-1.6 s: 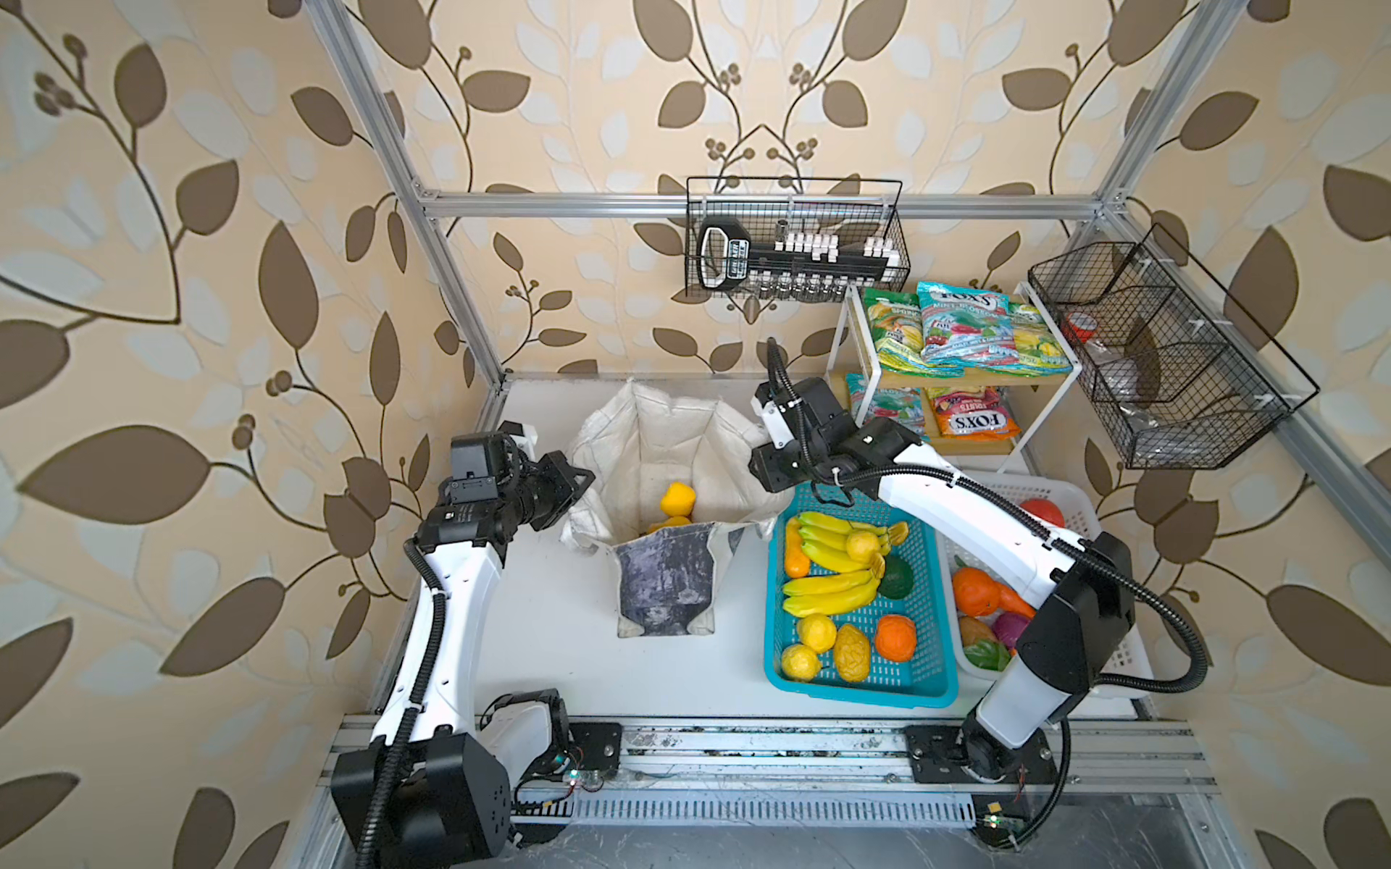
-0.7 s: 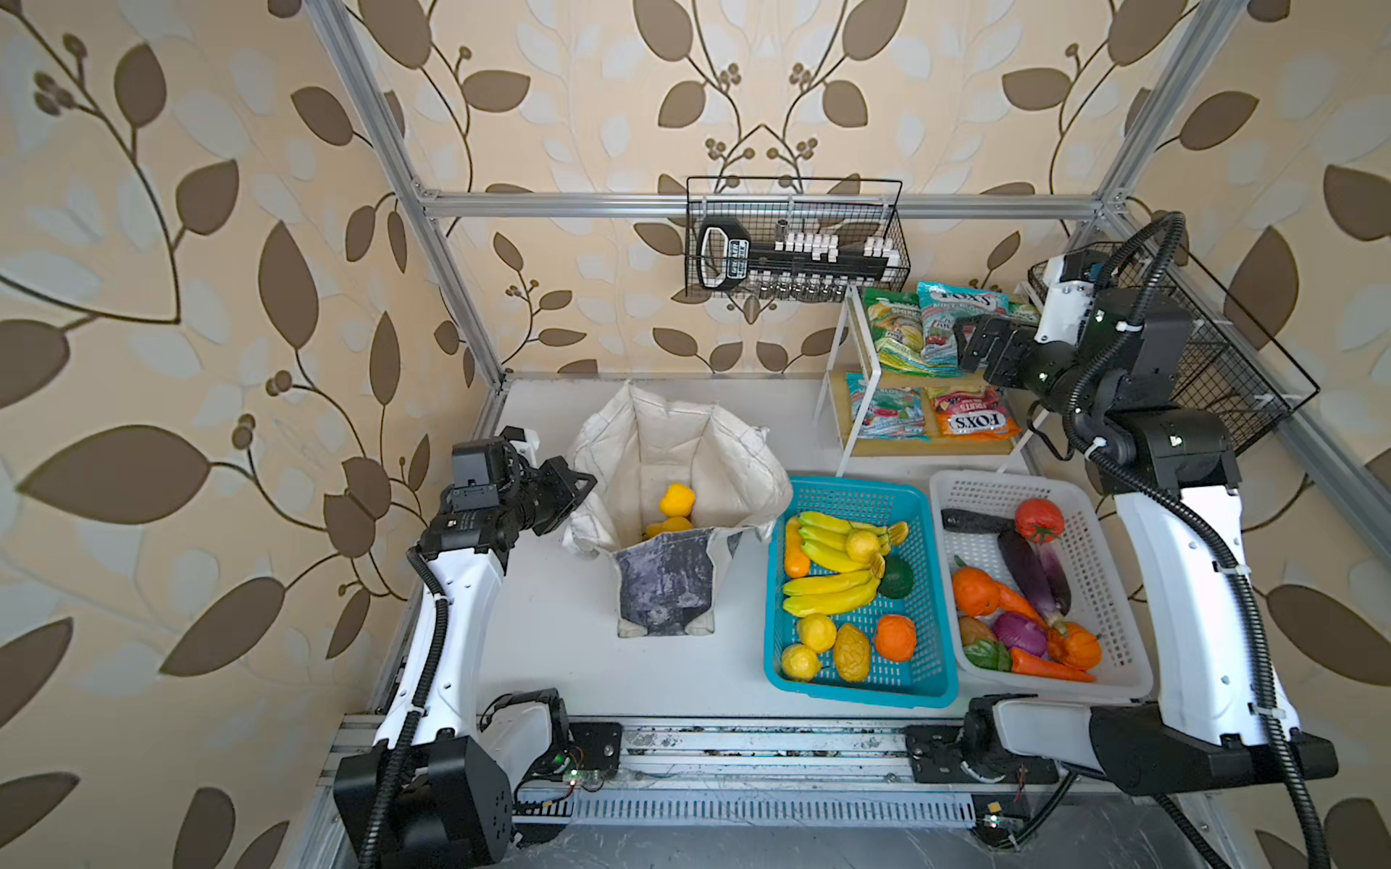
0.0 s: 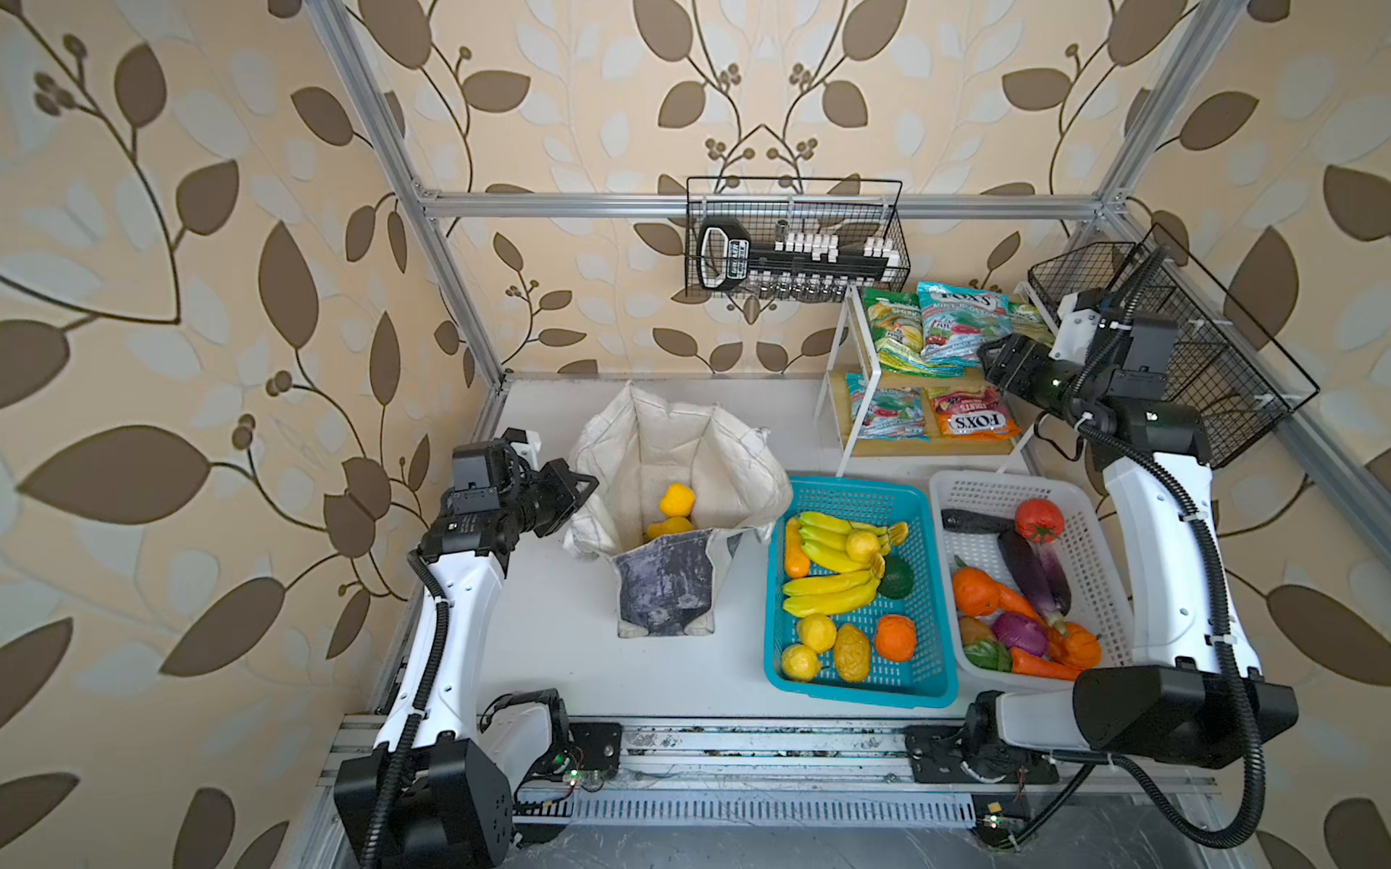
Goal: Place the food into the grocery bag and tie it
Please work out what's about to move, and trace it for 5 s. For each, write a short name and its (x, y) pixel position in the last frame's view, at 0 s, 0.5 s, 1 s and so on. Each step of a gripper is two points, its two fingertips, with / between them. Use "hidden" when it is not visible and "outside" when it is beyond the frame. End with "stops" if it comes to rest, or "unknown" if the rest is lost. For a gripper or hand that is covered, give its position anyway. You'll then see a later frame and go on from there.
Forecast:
teal candy packet: (967, 326) (967, 326) (966, 325) (963, 322) (956, 291) (928, 287) (859, 311) (698, 439) (667, 467) (667, 481) (667, 495)
right gripper: (982, 345)/(985, 365) (986, 345)/(988, 357) (991, 344)/(992, 350) (998, 330)/(998, 337) (974, 280)/(974, 287) (945, 261)/(945, 267) (872, 291)/(872, 298) (709, 417)/(709, 424) (661, 452)/(661, 458) (669, 468)/(671, 477) (678, 484)/(681, 496)

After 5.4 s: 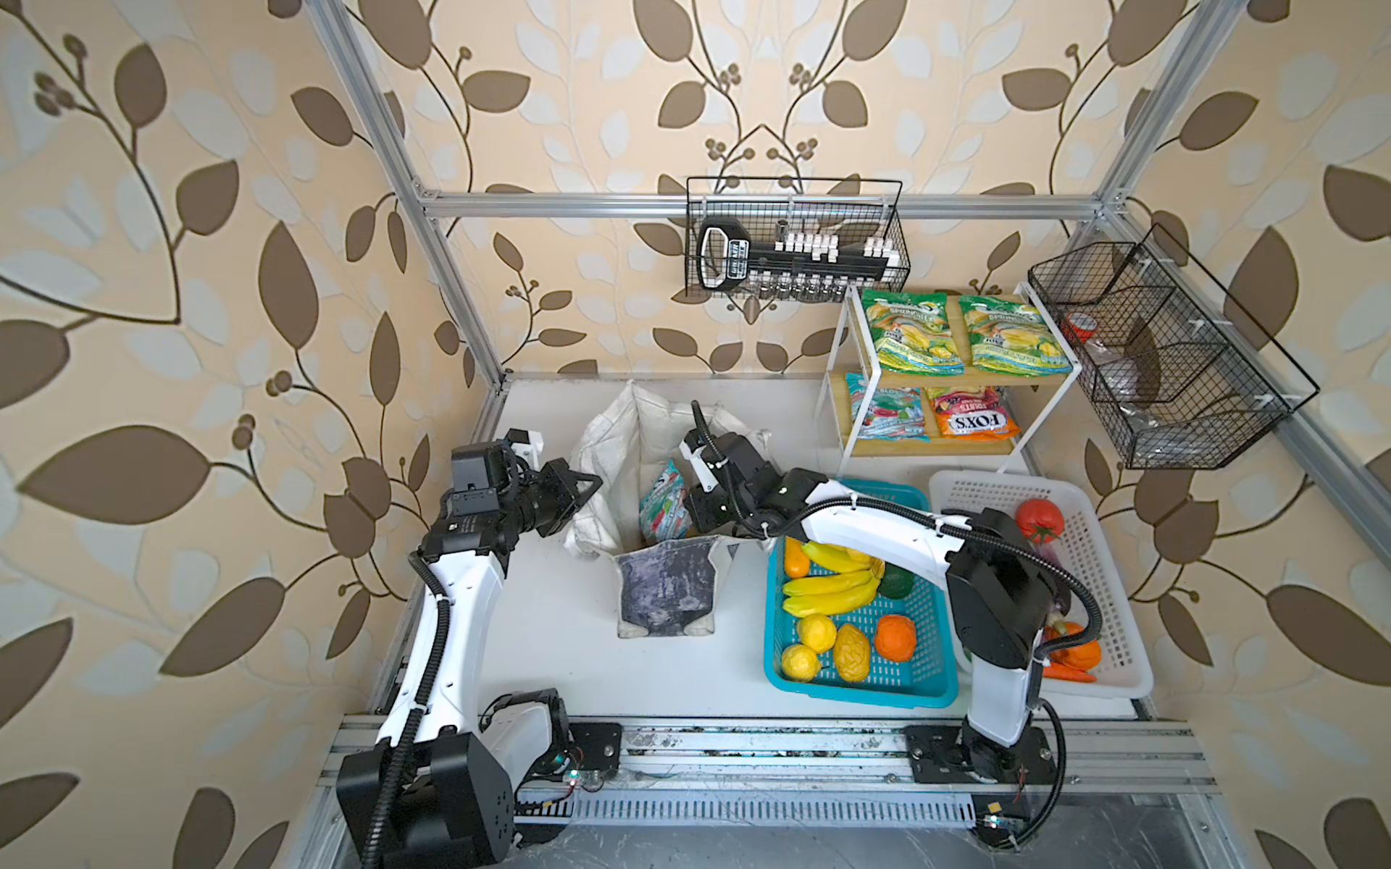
green and yellow candy packet: (911, 332) (911, 332) (911, 332) (911, 332) (911, 332) (911, 332) (910, 331) (909, 328) (916, 323) (922, 324) (860, 350)
right gripper: (685, 498)/(689, 511) (687, 488)/(700, 516) (760, 434)/(777, 475) (893, 358)/(910, 401) (933, 353)/(952, 389) (935, 351)/(950, 385) (937, 349)/(948, 377) (938, 347)/(944, 363) (940, 335)/(942, 341) (935, 302)/(935, 309) (868, 315)/(868, 322)

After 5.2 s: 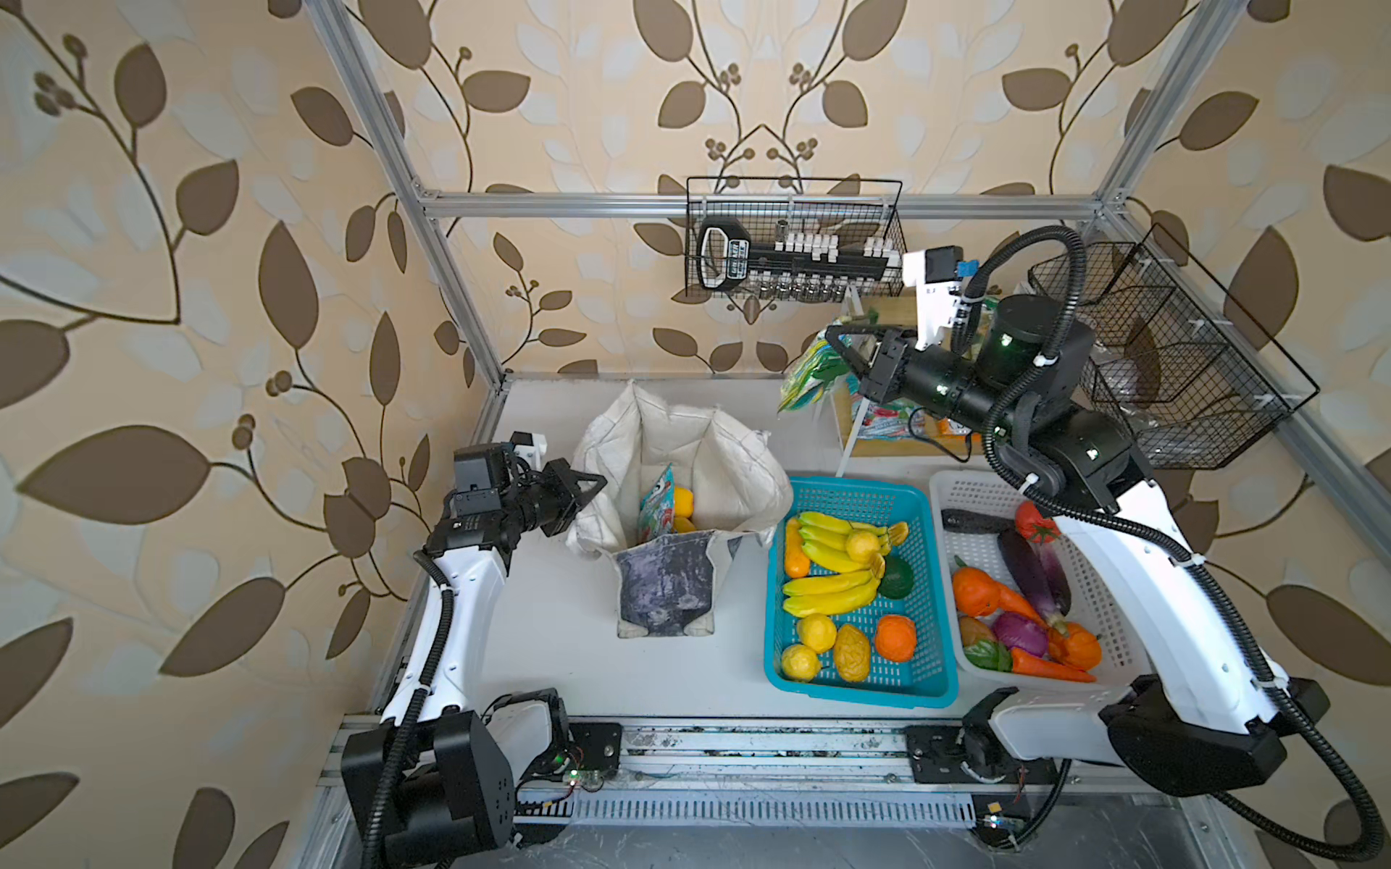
green and yellow candy packet: (822, 365) (709, 426) (667, 457) (633, 474) (633, 498) (647, 507) (660, 501) stops
right gripper: (826, 328)/(826, 335) (711, 393)/(711, 400) (661, 424)/(661, 431) (624, 439)/(624, 446) (624, 463)/(624, 470) (641, 486)/(641, 493) (671, 495)/(673, 505) (695, 502)/(700, 521) (715, 495)/(724, 531) (713, 490)/(727, 525) (755, 473)/(773, 520)

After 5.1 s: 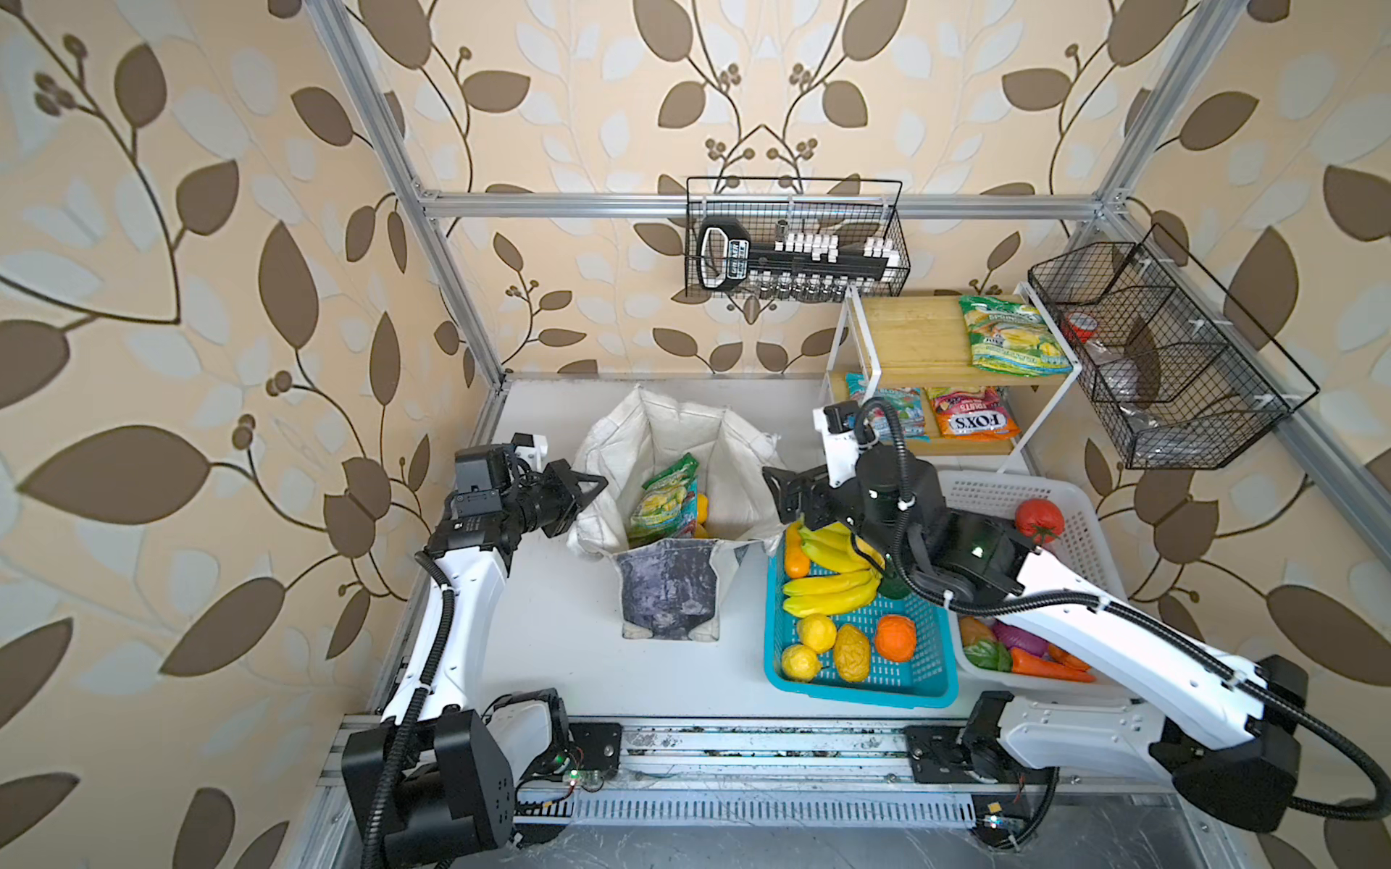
right gripper: (763, 469)/(782, 519) (881, 486)/(894, 530) (937, 501)/(941, 541) (948, 519)/(948, 556) (956, 537)/(950, 565) (967, 541)/(954, 565) (967, 547)/(954, 569) (971, 552)/(952, 574) (976, 563)/(952, 576) (978, 574)/(949, 575) (976, 576)/(948, 574)

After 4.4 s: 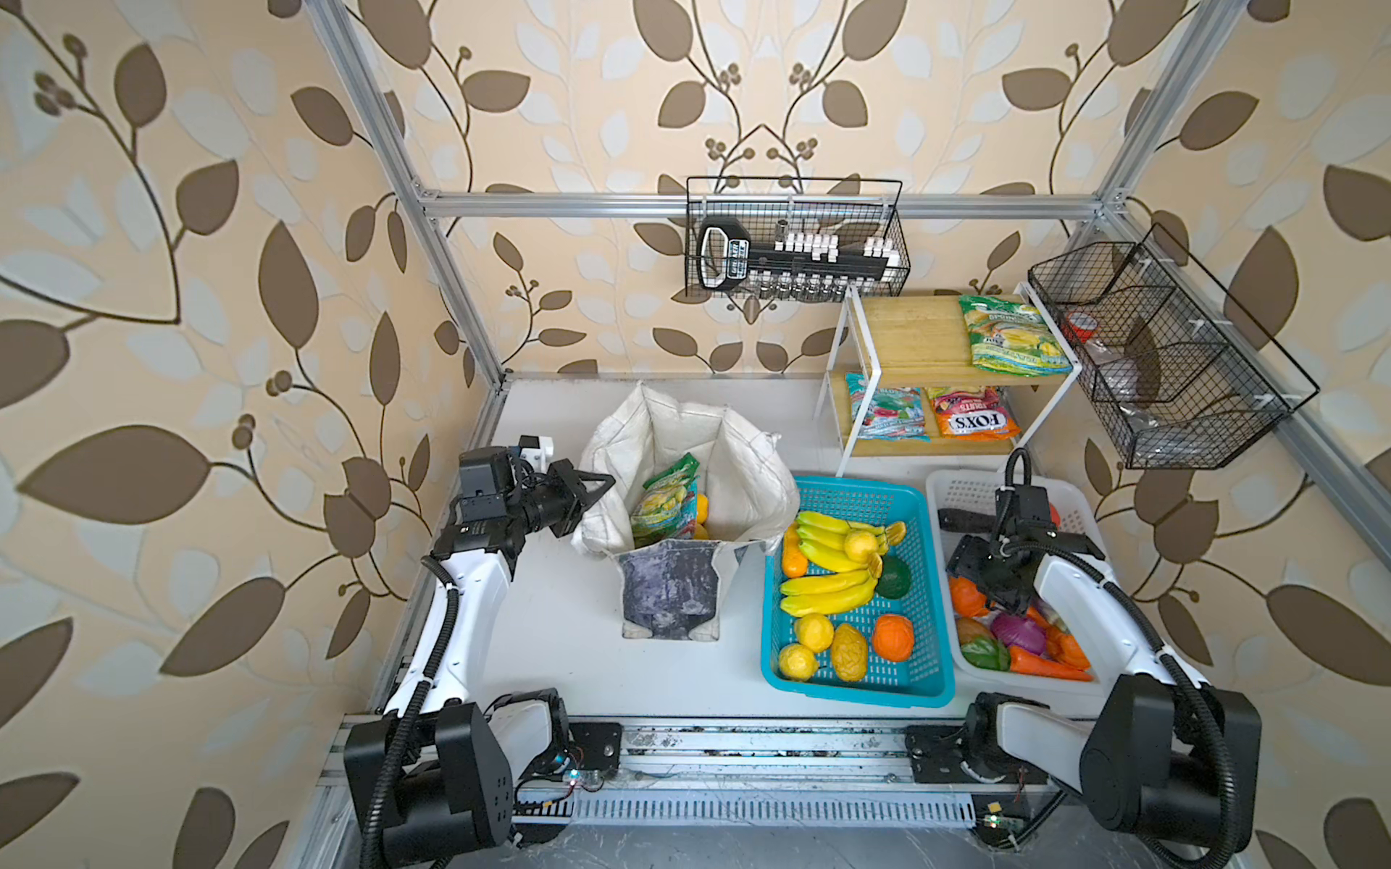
round orange fruit: (969, 595) (966, 592) (968, 575) (973, 559) (878, 524) (758, 484) (696, 494) (676, 507) (673, 510) (661, 509) (654, 507)
right gripper: (978, 574)/(950, 576) (976, 575)/(948, 574) (979, 558)/(955, 558) (984, 542)/(962, 544) (879, 505)/(872, 524) (748, 463)/(759, 502) (679, 471)/(692, 510) (654, 483)/(667, 520) (652, 487)/(665, 524) (652, 487)/(665, 527) (680, 481)/(696, 526)

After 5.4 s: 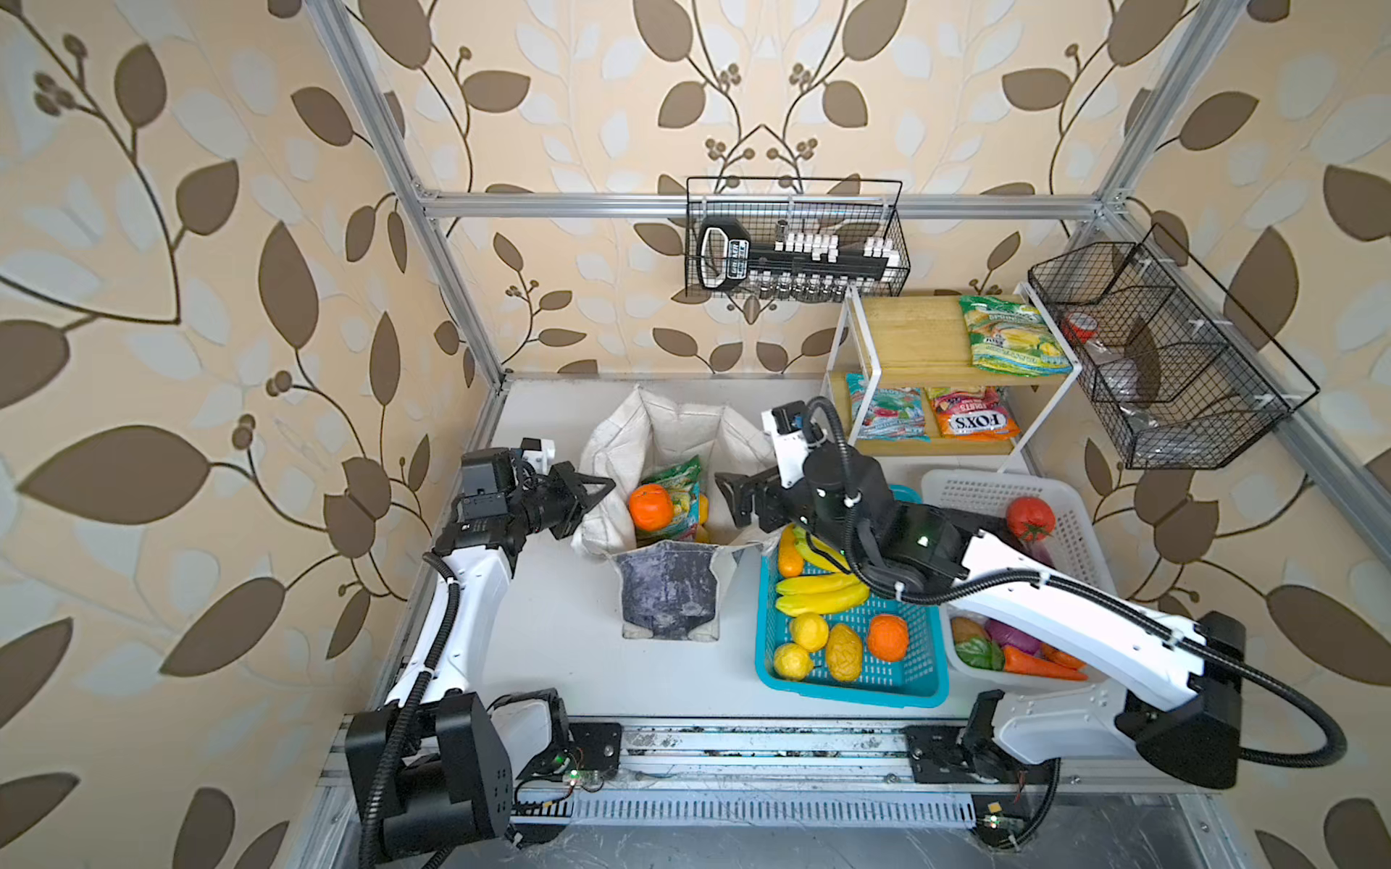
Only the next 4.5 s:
purple eggplant: hidden hidden (1024, 571) (1024, 571) (1024, 571) (1022, 574) (1017, 578) (1015, 579) (1010, 567) (994, 566)
right gripper: (717, 474)/(737, 524) (856, 471)/(869, 521) (956, 509)/(945, 545) (1003, 529)/(985, 550) (1012, 539)/(990, 550) (1017, 552)/(987, 556) (1016, 556)/(982, 559) (1013, 560)/(983, 562) (1013, 546)/(984, 553) (1000, 535)/(973, 545)

